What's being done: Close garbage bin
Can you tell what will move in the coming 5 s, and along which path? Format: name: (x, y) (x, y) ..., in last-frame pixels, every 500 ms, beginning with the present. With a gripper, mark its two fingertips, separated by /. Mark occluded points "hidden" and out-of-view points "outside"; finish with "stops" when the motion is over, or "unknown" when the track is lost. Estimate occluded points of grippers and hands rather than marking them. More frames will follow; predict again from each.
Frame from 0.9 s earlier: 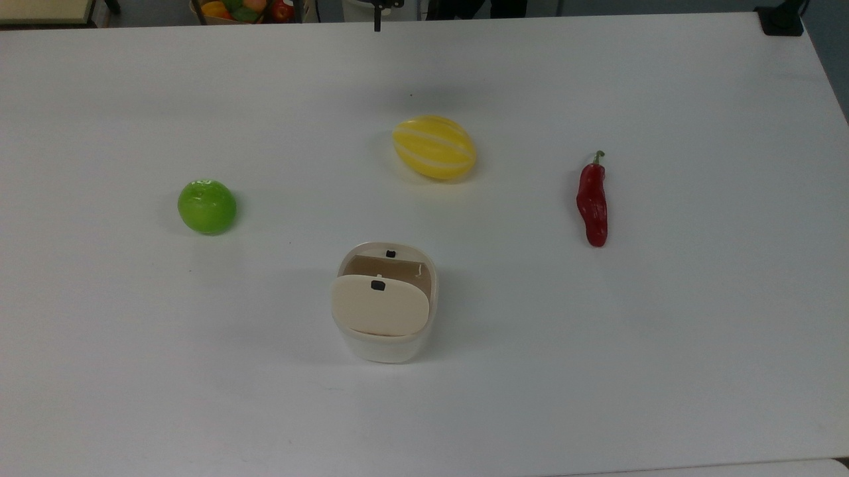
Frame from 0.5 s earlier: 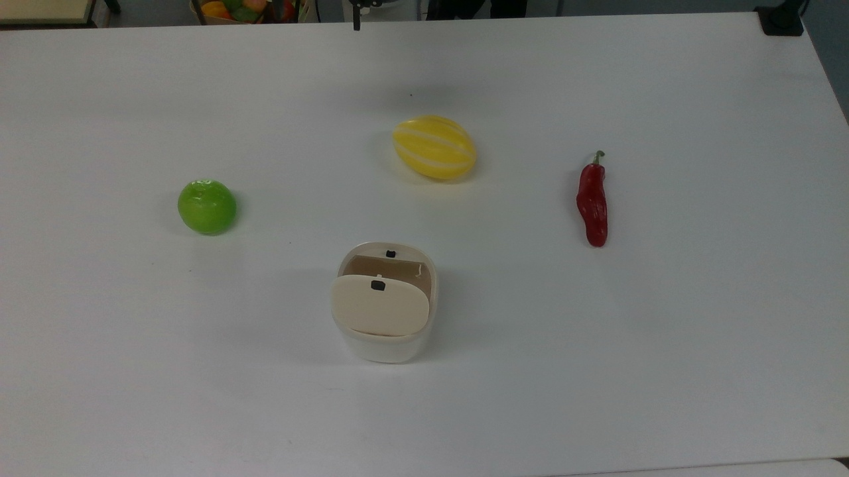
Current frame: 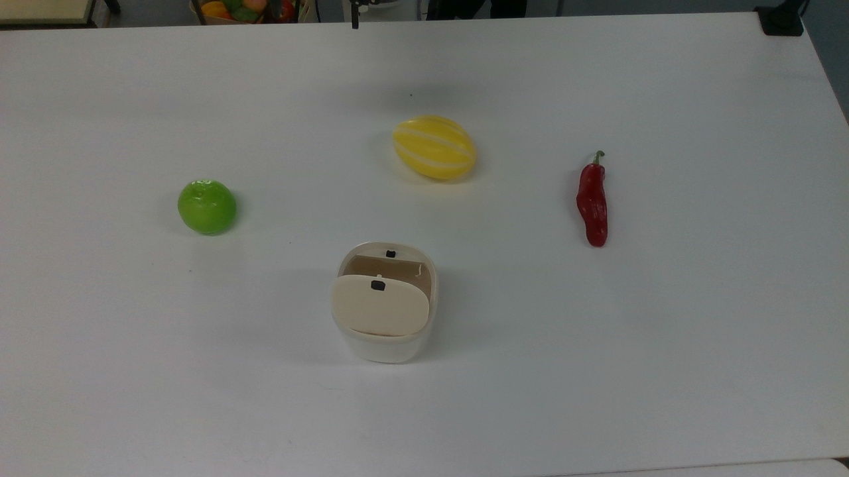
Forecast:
gripper: (283, 15)/(354, 25) (305, 24)/(333, 28) (321, 29)/(322, 29) (330, 75)/(330, 75) (324, 156)/(324, 156) (331, 218)/(332, 218) (374, 278)/(375, 278) (378, 314)/(379, 314) (382, 305)/(383, 305) (388, 271)/(389, 271) (411, 267)/(412, 267)

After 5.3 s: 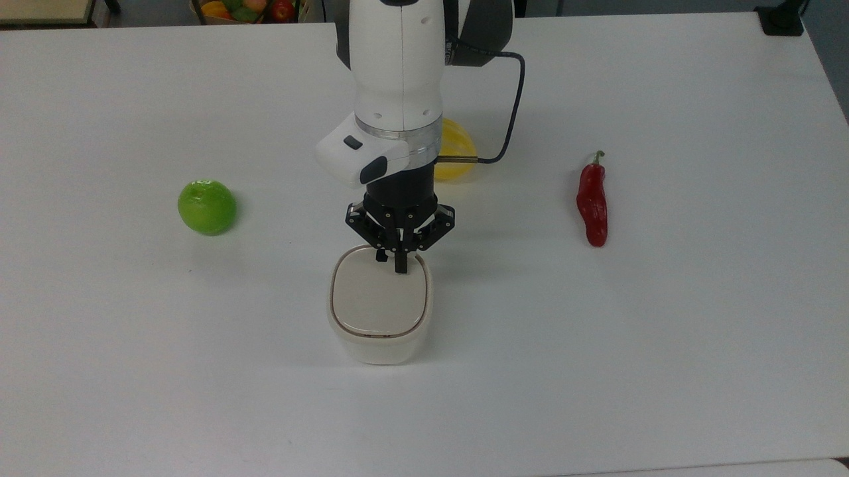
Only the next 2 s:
gripper: (403, 269)/(403, 269) (392, 270)/(392, 270) (392, 270)/(392, 270) (390, 257)/(391, 258) (377, 187)/(377, 187)

